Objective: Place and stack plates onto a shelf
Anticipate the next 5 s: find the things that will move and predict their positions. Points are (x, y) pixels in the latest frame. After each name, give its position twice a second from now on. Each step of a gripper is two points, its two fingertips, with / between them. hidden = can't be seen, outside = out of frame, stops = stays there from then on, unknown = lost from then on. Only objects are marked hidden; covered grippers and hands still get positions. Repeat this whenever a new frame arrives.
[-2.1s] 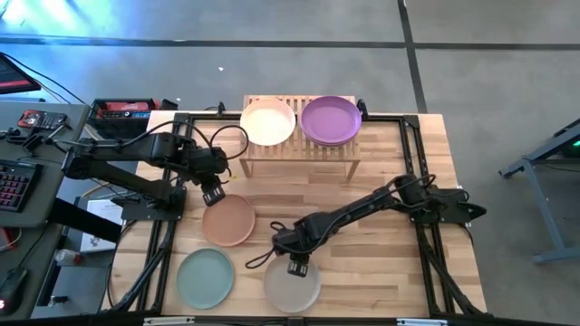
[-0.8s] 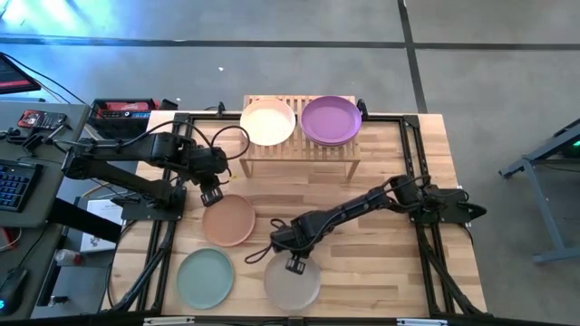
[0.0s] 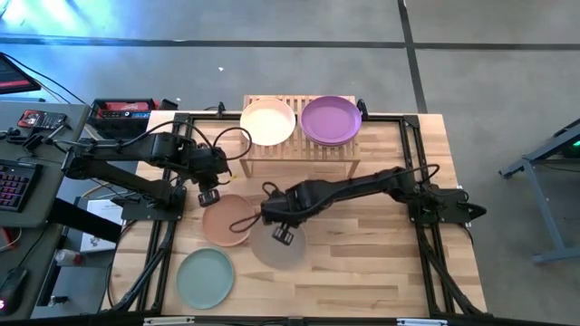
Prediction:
light grey plate: (277, 241) (277, 221) (278, 208) (267, 200) (256, 192) (252, 191) (250, 192) (248, 193) (252, 179) (259, 150) (257, 109)
robot's left gripper: (218, 179)/(219, 183) (215, 174)/(217, 182) (229, 172)/(233, 178) (230, 169)/(235, 174) (230, 167)/(235, 172) (229, 167)/(234, 172) (231, 169)/(232, 169) (232, 169)/(232, 169) (229, 163)/(229, 163) (237, 136)/(237, 136) (234, 99)/(234, 99)
robot's right gripper: (289, 217)/(289, 217) (291, 199)/(291, 199) (292, 186)/(292, 186) (284, 171)/(284, 171) (274, 168)/(274, 168) (271, 169)/(271, 169) (270, 169)/(270, 169) (266, 169)/(269, 166) (269, 156)/(275, 151) (279, 135)/(285, 129) (290, 122)/(295, 115)

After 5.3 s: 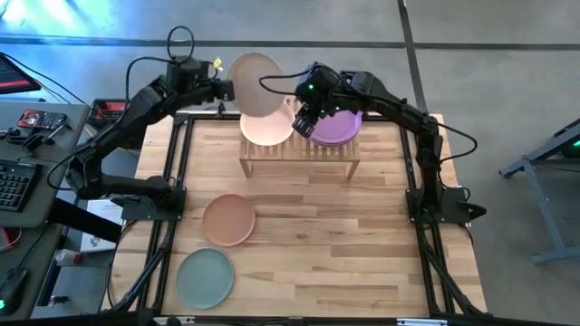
light grey plate: (256, 84) (261, 93) (265, 105) (267, 114) (267, 116) stops
robot's left gripper: (229, 85)/(230, 85) (235, 90)/(235, 90) (239, 101)/(239, 101) (241, 109)/(241, 109) (241, 110)/(242, 110) (242, 111)/(245, 111) (238, 112)/(241, 113) (226, 146)/(228, 148) (213, 171)/(216, 174) (201, 191)/(203, 194) (200, 202)/(203, 204)
robot's right gripper: (299, 115)/(303, 108) (307, 107)/(311, 100) (309, 105)/(313, 98) (309, 105)/(313, 98) (310, 106)/(314, 99) (310, 106)/(314, 99) (313, 110)/(318, 103) (315, 113)/(319, 106) (315, 113)/(320, 106) (316, 117)/(322, 111) (311, 136)/(317, 130)

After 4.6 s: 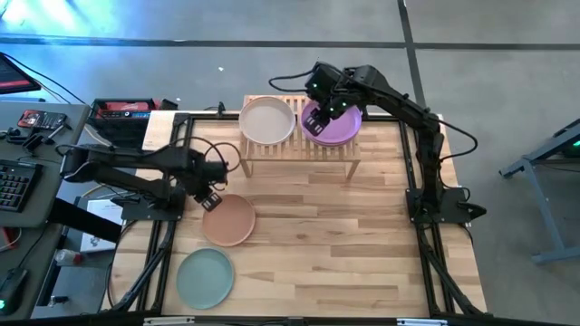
salmon pink plate: (228, 220) (228, 220) (228, 220) (227, 220) (228, 222) (233, 219) (241, 192) (246, 142) (255, 112) (264, 108) (266, 113)
robot's left gripper: (201, 195)/(204, 197) (201, 203)/(204, 205) (204, 206)/(206, 208) (204, 210)/(207, 212) (206, 211)/(207, 211) (216, 204)/(216, 204) (221, 181)/(221, 181) (220, 126)/(220, 126) (229, 101)/(229, 101) (239, 98)/(239, 98) (241, 106)/(241, 106)
robot's right gripper: (315, 120)/(321, 114) (310, 140)/(316, 133) (307, 152)/(312, 146) (306, 152)/(312, 146) (306, 152)/(312, 146) (306, 152)/(312, 145) (307, 151)/(312, 144) (304, 135)/(310, 128) (311, 115)/(317, 108) stops

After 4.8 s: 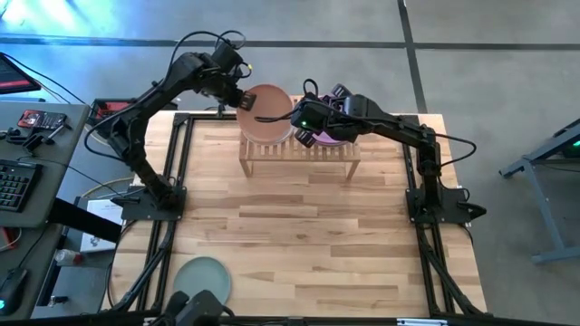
robot's left gripper: (240, 104)/(240, 104) (242, 106)/(242, 107) (241, 106)/(243, 107) (244, 105)/(247, 106) (240, 102)/(244, 103) (250, 110)/(253, 112) (251, 115)/(254, 117) (249, 113)/(251, 114) (228, 139)/(230, 141) (209, 179)/(210, 182) (198, 210)/(199, 213)
robot's right gripper: (312, 114)/(318, 107) (314, 115)/(320, 107) (314, 115)/(320, 108) (314, 115)/(320, 107) (314, 115)/(320, 108) (313, 117)/(319, 110) (313, 118)/(319, 110) (313, 118)/(319, 110) (309, 129)/(314, 121) (307, 158)/(313, 151) (304, 179)/(311, 173)

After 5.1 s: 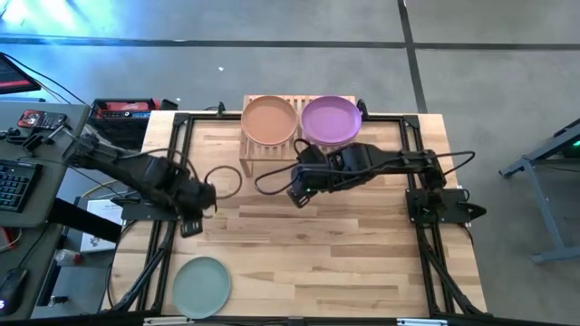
teal plate: (201, 287) (201, 287) (201, 287) (201, 287) (201, 287) (201, 287) (201, 287) (201, 287) (204, 284) (214, 263) (226, 236)
robot's left gripper: (201, 217)/(201, 220) (205, 241)/(205, 244) (202, 251)/(201, 254) (207, 251)/(206, 254) (209, 255)/(207, 259) (209, 255)/(207, 258) (210, 257)/(209, 260) (211, 256)/(211, 259) (209, 259)/(209, 259) (211, 240)/(211, 240) (217, 206)/(217, 206)
robot's right gripper: (303, 181)/(310, 175) (300, 195)/(308, 189) (301, 199)/(308, 193) (300, 199)/(307, 193) (300, 199)/(307, 193) (300, 199)/(307, 193) (300, 199)/(307, 193) (299, 199)/(306, 193) (299, 199)/(306, 193) (295, 191)/(301, 185) (285, 182)/(291, 175)

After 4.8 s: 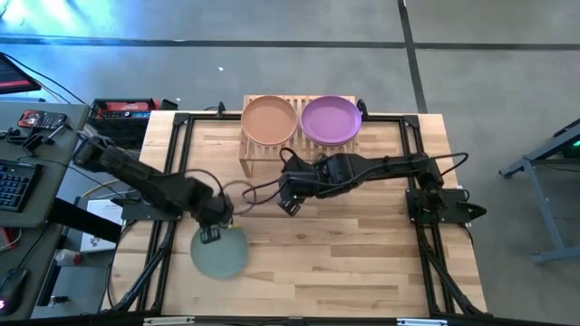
teal plate: (219, 250) (236, 216) (246, 199) (254, 195) (257, 195) (261, 194) (266, 192) (271, 191) (274, 179) (274, 148) (268, 100)
robot's left gripper: (214, 223)/(214, 223) (221, 193)/(221, 193) (229, 176)/(229, 176) (236, 174)/(236, 174) (241, 173)/(241, 173) (241, 172)/(241, 172) (240, 168)/(243, 171) (241, 169)/(244, 173) (243, 153)/(247, 156) (237, 139)/(241, 142) (235, 136)/(240, 139)
robot's right gripper: (291, 185)/(297, 178) (277, 180)/(282, 173) (274, 170)/(281, 165) (274, 175)/(280, 170) (274, 182)/(280, 177) (278, 177)/(278, 177) (280, 174)/(280, 174) (287, 169)/(287, 169) (288, 161)/(288, 161) (288, 133)/(288, 133) (285, 78)/(285, 78)

